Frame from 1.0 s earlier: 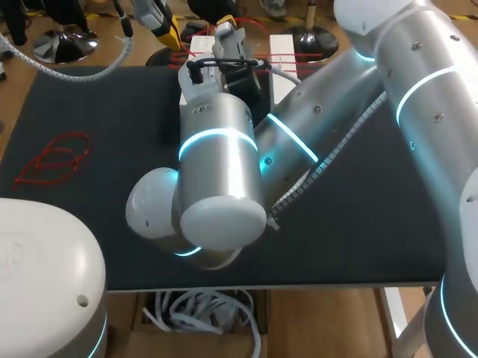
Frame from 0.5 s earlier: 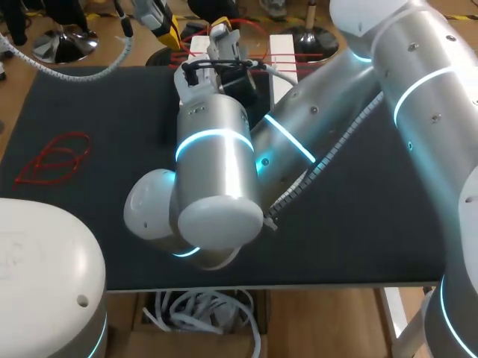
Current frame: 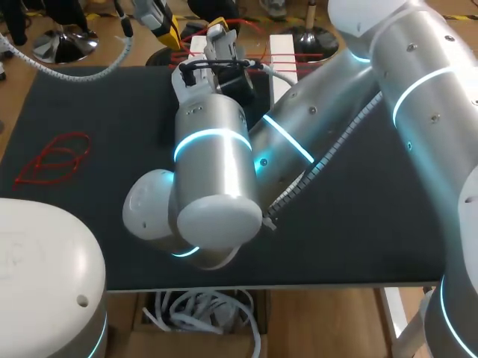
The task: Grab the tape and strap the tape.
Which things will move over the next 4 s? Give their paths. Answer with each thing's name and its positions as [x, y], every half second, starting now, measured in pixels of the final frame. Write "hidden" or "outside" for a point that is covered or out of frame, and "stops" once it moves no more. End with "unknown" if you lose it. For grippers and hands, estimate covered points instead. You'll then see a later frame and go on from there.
red cord: [223, 37] [221, 38] [217, 40] [214, 41] [213, 41] [212, 42] [206, 45] [194, 61] [158, 93]
robot's left gripper: [176, 40] [176, 40] [176, 40] [176, 40] [176, 40] [176, 40] [176, 40] [170, 47] [123, 90]
robot's right gripper: [223, 26] [217, 28] [208, 31] [200, 34] [200, 34] [206, 34] [240, 27] [260, 16] [260, 16]

